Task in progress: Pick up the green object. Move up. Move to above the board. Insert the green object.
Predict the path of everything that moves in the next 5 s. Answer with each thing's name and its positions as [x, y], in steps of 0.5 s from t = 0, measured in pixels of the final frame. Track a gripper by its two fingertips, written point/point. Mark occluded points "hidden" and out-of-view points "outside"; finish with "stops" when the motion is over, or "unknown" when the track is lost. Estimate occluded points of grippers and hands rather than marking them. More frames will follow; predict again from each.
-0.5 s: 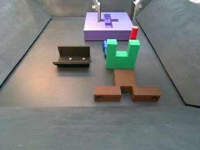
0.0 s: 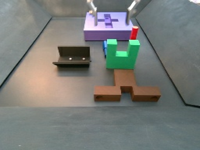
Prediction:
green U-shaped block: [122, 55] [122, 55] [122, 55] [122, 55] [122, 54] [122, 54] [122, 53] [124, 39] [127, 21] [131, 1] hidden
gripper: [96, 23]/[125, 23] [92, 38]/[118, 38] [96, 43]/[121, 43] [97, 50]/[121, 49] [105, 52]/[115, 52] [105, 52]/[115, 52] [105, 52]/[116, 51] [104, 49]/[115, 48] [106, 21]/[118, 20] outside outside

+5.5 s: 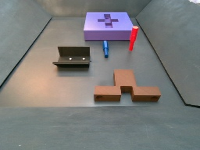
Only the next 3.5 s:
green U-shaped block: hidden hidden hidden hidden [108, 3] [109, 5] [109, 9] [110, 12]
gripper: outside outside outside outside outside [97, 1]/[104, 2] [97, 4]/[105, 5] [98, 9]/[105, 9]

